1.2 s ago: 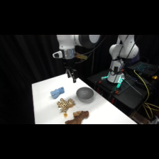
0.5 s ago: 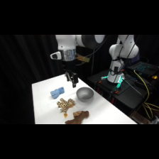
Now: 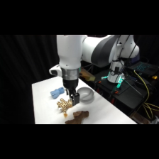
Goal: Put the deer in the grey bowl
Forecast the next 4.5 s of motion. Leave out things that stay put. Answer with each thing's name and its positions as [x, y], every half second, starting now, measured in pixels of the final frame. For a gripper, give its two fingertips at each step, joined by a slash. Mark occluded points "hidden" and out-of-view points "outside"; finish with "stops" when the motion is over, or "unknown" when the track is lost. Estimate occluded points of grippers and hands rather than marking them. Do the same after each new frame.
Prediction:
brown plush deer: [78, 119] [78, 119] [78, 119] [77, 118] [75, 116] [72, 102] [74, 87] [81, 87] [82, 91] [81, 93]
gripper: [68, 95]/[74, 105] [71, 108]/[77, 120] [74, 114]/[79, 126] [77, 120]/[80, 127] [76, 118]/[78, 121] [72, 97]/[73, 100] [75, 85]/[77, 87] [84, 83]/[85, 85] [83, 90]/[84, 91] [82, 88]/[85, 94]

